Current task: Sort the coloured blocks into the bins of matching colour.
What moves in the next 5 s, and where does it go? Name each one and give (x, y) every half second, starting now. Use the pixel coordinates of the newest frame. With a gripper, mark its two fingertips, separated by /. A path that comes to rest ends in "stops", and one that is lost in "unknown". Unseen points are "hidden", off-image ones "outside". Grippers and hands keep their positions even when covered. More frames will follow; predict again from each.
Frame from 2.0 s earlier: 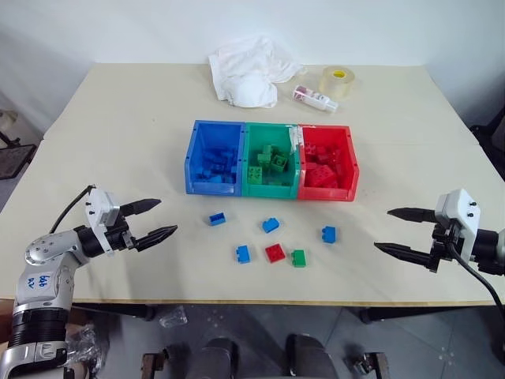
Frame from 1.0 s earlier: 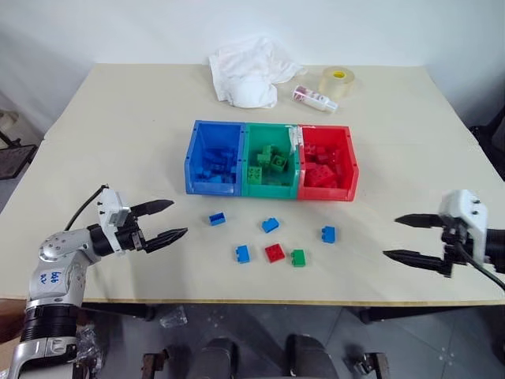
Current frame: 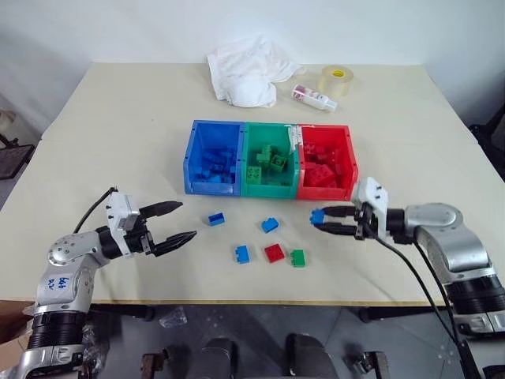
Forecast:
blue block: (317, 216) (266, 198) (215, 179) (197, 171) (206, 169) (210, 169) (208, 169) (202, 169) (202, 170) (207, 169) (207, 169)
green block: (297, 258) (294, 258) (290, 258) (291, 258) (296, 258) (293, 240) (277, 194) (263, 162) (272, 178) stops
left gripper: (183, 204)/(197, 232) (185, 201)/(198, 230) (186, 199)/(199, 228) (187, 197)/(199, 227) (188, 196)/(199, 226) (187, 195)/(198, 225) (183, 196)/(195, 226) (181, 195)/(193, 225) (186, 195)/(198, 226) (190, 196)/(201, 228) (189, 201)/(199, 233)
right gripper: (320, 210)/(313, 225) (285, 180)/(274, 201) (250, 149)/(236, 177) (262, 166)/(250, 200) (297, 216)/(292, 252) (298, 220)/(295, 253) (280, 180)/(274, 205) (266, 147)/(259, 170) (291, 172)/(283, 207) (312, 221)/(310, 258) (284, 235)/(283, 268)

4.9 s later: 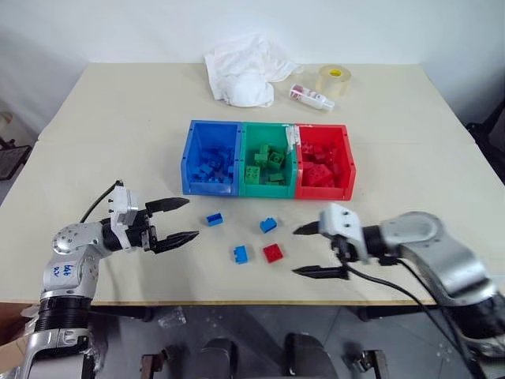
red block: (272, 253) (275, 250) (286, 213) (297, 174) (308, 148) (307, 148) (308, 148) (304, 148) hidden hidden (306, 148)
blue block: (268, 225) (268, 224) (267, 225) (265, 225) (267, 225) (267, 224) (268, 224) (259, 218) (227, 162) (208, 158) (211, 161)
left gripper: (190, 201)/(200, 232) (186, 203)/(197, 235) (189, 197)/(200, 229) (193, 190)/(204, 222) (197, 188)/(207, 220) (194, 190)/(203, 223) (191, 195)/(200, 229) stops
right gripper: (293, 233)/(291, 270) (259, 240)/(261, 262) (281, 203)/(276, 228) (306, 162)/(294, 191) (339, 162)/(324, 198) (342, 199)/(333, 236) (284, 212)/(279, 244) (259, 213)/(256, 226) (231, 155)/(225, 168) (223, 126)/(209, 154) (288, 188)/(283, 225)

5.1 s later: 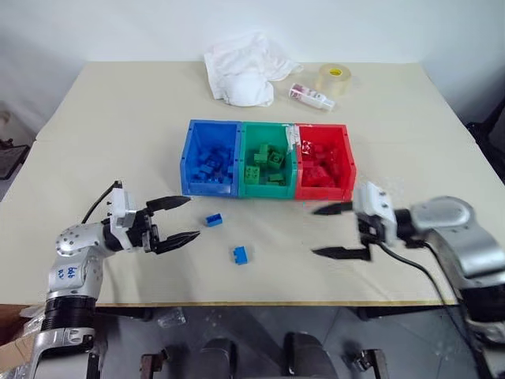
red block: (306, 148) (309, 148) (312, 148) stops
blue block: (214, 161) (217, 161) (220, 161) stops
blue block: (240, 255) (242, 255) (244, 254) (246, 253) (248, 250) (237, 215) (217, 167) (210, 147) stops
blue block: (214, 220) (216, 220) (219, 219) (220, 218) (222, 218) (221, 217) (218, 218) (218, 218) (222, 217) (221, 214) (220, 187)
left gripper: (192, 198)/(200, 232) (191, 213)/(201, 249) (191, 227)/(202, 267) (224, 234)/(232, 266) (246, 240)/(250, 258) (241, 212)/(248, 233) (222, 173)/(237, 202) (189, 200)/(198, 234) (193, 212)/(201, 242) (222, 205)/(229, 224) (219, 183)/(226, 192)
right gripper: (312, 212)/(311, 250) (325, 211)/(326, 250) (338, 210)/(341, 250) (342, 211)/(342, 251) (344, 213)/(342, 253) (344, 212)/(341, 253) (345, 208)/(340, 249) (345, 206)/(342, 245) stops

